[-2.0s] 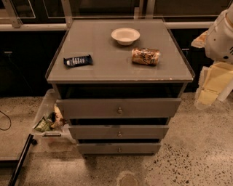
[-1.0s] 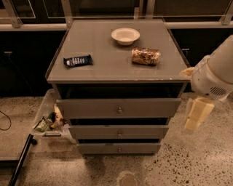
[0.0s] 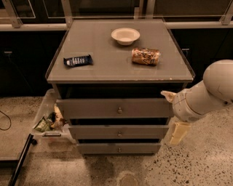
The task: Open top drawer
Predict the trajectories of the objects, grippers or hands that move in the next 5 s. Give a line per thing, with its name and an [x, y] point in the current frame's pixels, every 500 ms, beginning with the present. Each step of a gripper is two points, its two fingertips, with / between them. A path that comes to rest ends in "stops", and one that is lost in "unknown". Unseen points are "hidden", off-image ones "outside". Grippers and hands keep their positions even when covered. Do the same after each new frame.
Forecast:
robot gripper: [161, 93]/[173, 145] [160, 93]/[171, 144] [160, 93]/[169, 141] [158, 92]/[166, 138] [152, 89]/[160, 134] [148, 89]/[158, 132] [147, 90]/[158, 132] [148, 90]/[159, 130] [151, 91]/[162, 130] [150, 93]/[161, 131] [149, 95]/[156, 127]

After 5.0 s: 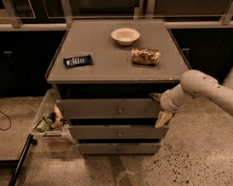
gray wooden drawer with metal knob: [119, 95] [119, 98] [119, 100] [119, 101] [119, 103] [119, 104] [119, 105] [119, 106] [119, 109] [120, 114] [119, 115]
robot gripper: [149, 95]/[156, 127] [149, 100]/[153, 119] [150, 103]/[152, 118] [151, 105]/[153, 119] [153, 106]/[154, 121] [154, 110]/[155, 124] [154, 111]/[156, 125] [154, 112]/[157, 129] [154, 117]/[161, 142] [158, 125]/[162, 142] [159, 127]/[162, 142]

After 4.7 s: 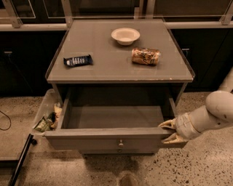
gray wooden drawer with metal knob: [119, 115] [119, 115] [119, 117] [119, 118] [119, 119] [119, 121] [119, 124] stops
robot gripper: [158, 126]/[162, 142] [159, 127]/[162, 142] [159, 128]/[163, 145] [159, 130]/[164, 147] [159, 131]/[164, 147] [161, 134]/[165, 151] [162, 138]/[166, 155] [162, 137]/[166, 154] [162, 138]/[166, 155] [162, 139]/[171, 163] [157, 126]/[177, 165]

